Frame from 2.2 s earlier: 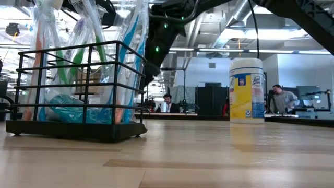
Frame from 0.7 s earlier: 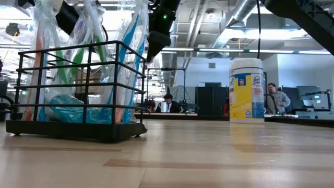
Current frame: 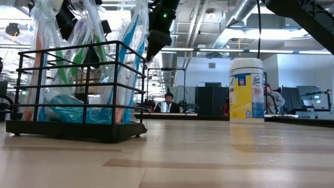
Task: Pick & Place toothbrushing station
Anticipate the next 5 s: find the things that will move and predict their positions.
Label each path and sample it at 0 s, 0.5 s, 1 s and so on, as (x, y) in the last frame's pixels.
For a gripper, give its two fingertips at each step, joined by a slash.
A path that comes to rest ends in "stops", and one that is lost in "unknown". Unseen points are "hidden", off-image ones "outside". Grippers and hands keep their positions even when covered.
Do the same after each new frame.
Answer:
wrapped purple and white toothbrush: (103, 72) (103, 72) (103, 72) (105, 58) (113, 29) (119, 8) (116, 4) (113, 1) hidden hidden hidden
robot's left gripper: (109, 68)/(110, 71) (108, 72)/(108, 72) (108, 69)/(108, 69) (108, 59)/(109, 59) (106, 40)/(107, 40) (112, 17)/(112, 17) (115, 1)/(115, 1) outside outside outside outside
robot's right gripper: (148, 60)/(148, 60) (147, 60)/(147, 59) (150, 42)/(150, 42) (154, 30)/(154, 32) (148, 17)/(147, 19) outside/(140, 0) outside outside outside outside outside

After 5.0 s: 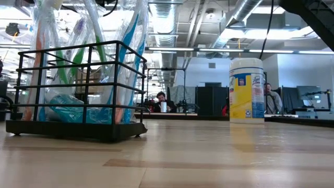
wrapped purple and white toothbrush: hidden hidden hidden hidden hidden hidden hidden (156, 3) (158, 11) (167, 14) (166, 6)
robot's left gripper: outside outside outside outside outside outside (119, 3)/outside (115, 3)/outside stops
robot's right gripper: outside outside outside outside outside outside outside outside (141, 5)/(141, 5) outside outside

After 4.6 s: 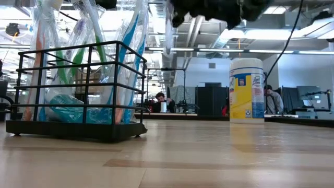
wrapped purple and white toothbrush: (169, 14) (165, 4) (150, 3) (141, 11) (139, 19) (134, 40) (131, 59) (131, 67) stops
robot's right gripper: outside outside outside outside outside outside/(116, 0) (112, 13)/(112, 15) (111, 27)/(111, 28) (112, 21)/(111, 28) (117, 17)/(116, 29) (131, 18)/(129, 30)

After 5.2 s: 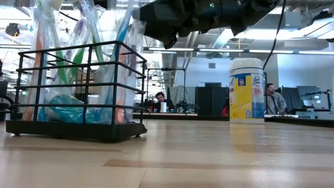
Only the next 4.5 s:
robot's left gripper: (115, 4)/(116, 0) (115, 4)/(116, 0) (115, 4)/(116, 1) (115, 5)/(115, 2) (115, 5)/(115, 2) (110, 10)/(111, 7) (97, 28)/(97, 25) (95, 61)/(95, 59) (96, 67)/(96, 66) (96, 67)/(96, 65)
robot's right gripper: (133, 16)/(131, 27) (145, 3)/(142, 16) (174, 2)/(170, 11) (206, 11)/(202, 17) (218, 15)/(216, 22) (224, 23)/(222, 28) (261, 16)/(256, 22) (263, 47)/(258, 53) (263, 48)/(258, 56) (263, 48)/(258, 56)

